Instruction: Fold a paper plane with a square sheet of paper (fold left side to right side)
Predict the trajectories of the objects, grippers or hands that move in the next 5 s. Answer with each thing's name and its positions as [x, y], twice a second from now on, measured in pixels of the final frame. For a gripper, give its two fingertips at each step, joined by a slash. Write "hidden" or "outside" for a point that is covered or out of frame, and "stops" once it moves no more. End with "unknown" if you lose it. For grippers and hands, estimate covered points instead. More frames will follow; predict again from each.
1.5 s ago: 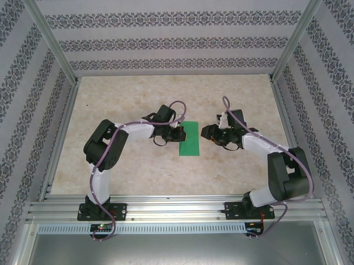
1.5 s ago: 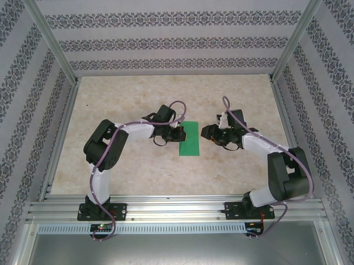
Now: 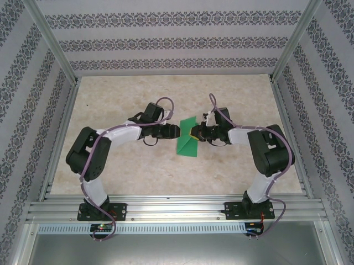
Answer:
green paper sheet: [188, 137] [187, 119] [187, 101] [187, 98] [179, 109] [176, 122] [174, 136] stops
robot's left gripper: [171, 135]/[179, 134] [163, 119]/[177, 117] [178, 109]/[183, 107] [183, 110]/[184, 109] [177, 119]/[178, 118] [164, 133]/[164, 133] [171, 140]/[176, 143] [178, 140]/[188, 144] [151, 140]/[163, 136] [153, 140]/[164, 135] [154, 140]/[164, 136]
robot's right gripper: [188, 134]/[189, 135] [192, 111]/[192, 111] [191, 98]/[191, 98] [191, 97]/[191, 97] [201, 104]/[205, 106] [224, 117]/[234, 121] [225, 119]/[241, 126] [223, 123]/[239, 131] [189, 130]/[198, 135] [178, 125]/[187, 129] [177, 125]/[186, 128]

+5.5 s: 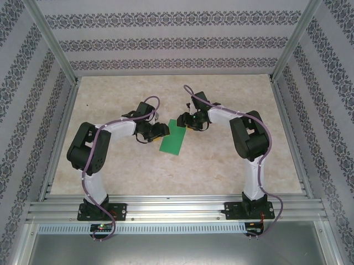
robot's left gripper: [160, 138]/[168, 134] [161, 138]/[169, 135] [165, 141]/[173, 138] [166, 141]/[174, 138] [167, 139]/[173, 137] [168, 138]/[170, 138] [169, 138]/[169, 138] [169, 138]/[170, 138] [169, 138]/[170, 138] [169, 138]/[170, 138] [167, 140]/[172, 137]
robot's right gripper: [178, 126]/[186, 128] [178, 126]/[186, 128] [178, 126]/[186, 128] [178, 126]/[186, 128] [178, 126]/[185, 128] [178, 126]/[187, 128] [178, 144]/[187, 141] [164, 157]/[172, 148] [163, 153]/[170, 146] [165, 150]/[167, 148] [166, 149]/[166, 149]

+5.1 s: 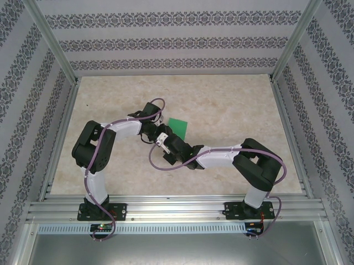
robot's left gripper: [165, 140]/[171, 137] [160, 129]/[166, 126] [175, 129]/[180, 127] stops
robot's right gripper: [166, 150]/[166, 149] [168, 151]/[168, 151] [167, 151]/[167, 151] [169, 149]/[169, 149] [173, 145]/[173, 145] [177, 142]/[177, 142] [180, 144]/[180, 144] [181, 144]/[181, 144] [182, 143]/[182, 143] stops

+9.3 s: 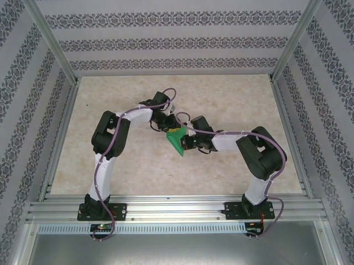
robot's left gripper: [175, 131]/[180, 129] [175, 131]/[180, 129] [175, 131]/[180, 129] [175, 131]/[180, 129] [175, 131]/[180, 129] [175, 130]/[180, 128] [172, 125]/[178, 123] [171, 135]/[174, 133] [173, 139]/[176, 138] [171, 142]/[175, 140] [171, 142]/[175, 141]
robot's right gripper: [181, 143]/[181, 143] [181, 143]/[181, 143] [181, 142]/[181, 142] [182, 143]/[182, 143] [182, 143]/[183, 143] [182, 143]/[182, 143] [181, 143]/[181, 143] [181, 143]/[181, 143] [180, 143]/[180, 143] [180, 142]/[180, 142] [182, 138]/[186, 137]

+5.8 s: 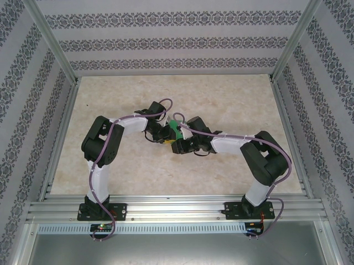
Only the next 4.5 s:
robot's left gripper: [171, 142]/[175, 141] [171, 142]/[175, 141] [171, 142]/[175, 141] [172, 142]/[175, 140] [170, 137]/[174, 135] [164, 130]/[169, 128] [172, 133]/[176, 131] [174, 139]/[178, 138] stops
robot's right gripper: [171, 150]/[174, 150] [173, 152]/[176, 152] [174, 154]/[177, 153] [176, 154]/[177, 154] [177, 154]/[177, 154] [177, 154]/[177, 154] [177, 154]/[177, 154] [178, 154]/[178, 154] [181, 155]/[181, 155] [177, 147]/[177, 147]

